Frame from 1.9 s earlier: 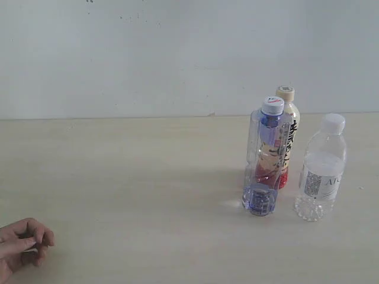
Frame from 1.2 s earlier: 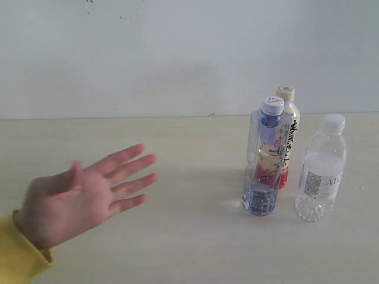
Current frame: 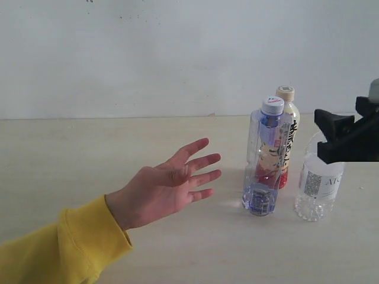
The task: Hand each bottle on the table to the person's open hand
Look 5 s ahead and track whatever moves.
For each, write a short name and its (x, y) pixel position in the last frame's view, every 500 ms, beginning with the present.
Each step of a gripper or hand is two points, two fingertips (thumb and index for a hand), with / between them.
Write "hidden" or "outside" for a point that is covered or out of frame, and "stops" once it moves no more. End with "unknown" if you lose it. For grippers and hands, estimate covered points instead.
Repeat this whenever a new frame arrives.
clear water bottle with white label: (322, 169) (322, 169) (323, 168) (295, 170) (267, 171) (236, 175) (217, 169) (21, 116) hidden hidden hidden
person's hand with yellow sleeve: (185, 170)/(207, 141) (184, 162)/(212, 143) (187, 156)/(220, 138) (194, 181)/(222, 143) (201, 207)/(223, 148) (209, 230)/(218, 154) (220, 210)/(200, 160) (40, 143)/(12, 127) outside (44, 207)/(38, 140) (210, 206)/(184, 129)
robot's right gripper: (319, 116)/(359, 104) (308, 118)/(345, 106) (315, 121)/(338, 114) (320, 121)/(342, 114) (311, 108)/(336, 100) (224, 114)/(247, 103) (183, 102)/(217, 88) (209, 62)/(247, 45) (268, 100)/(315, 82) (245, 112)/(285, 98) (247, 109)/(286, 98)

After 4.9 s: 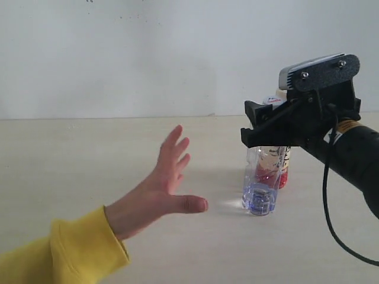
blue-tinted water bottle: (266, 157) (269, 156) (251, 150) (224, 144) (184, 140) hidden hidden hidden hidden hidden hidden
cream and red milk tea bottle: (278, 140) (278, 140) (278, 140) (278, 140) (278, 140) (278, 140) (278, 140) (278, 140) (275, 137) (265, 127) (255, 118)
person's hand with yellow sleeve: (206, 205)/(179, 127) (224, 208)/(204, 139) (221, 203)/(201, 137) (214, 195)/(194, 135) (208, 188)/(185, 143) outside outside (57, 218)/(92, 188) (190, 201)/(188, 160) (200, 199)/(195, 151) (210, 197)/(202, 141)
robot's right gripper: (249, 108)/(288, 96) (255, 108)/(285, 100) (250, 106)/(280, 96) (195, 93)/(227, 80) (158, 77)/(184, 67) (190, 52)/(246, 31) (297, 60)/(353, 49) (270, 94)/(318, 82) (273, 85)/(318, 77) (267, 92)/(308, 85) (260, 67)/(279, 63)

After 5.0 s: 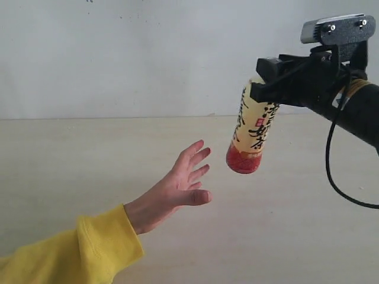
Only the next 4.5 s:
cream and red milk tea bottle: (255, 118) (207, 133) (109, 161) (5, 191) hidden hidden hidden hidden hidden hidden
person's hand with yellow sleeve: (210, 197)/(202, 141) (204, 185)/(185, 145) (129, 192)/(112, 162) (20, 212)/(18, 183) outside outside outside outside outside outside
robot's right gripper: (260, 67)/(279, 63) (158, 80)/(179, 72) (150, 76)/(195, 63) (278, 3)/(281, 3) outside outside stops

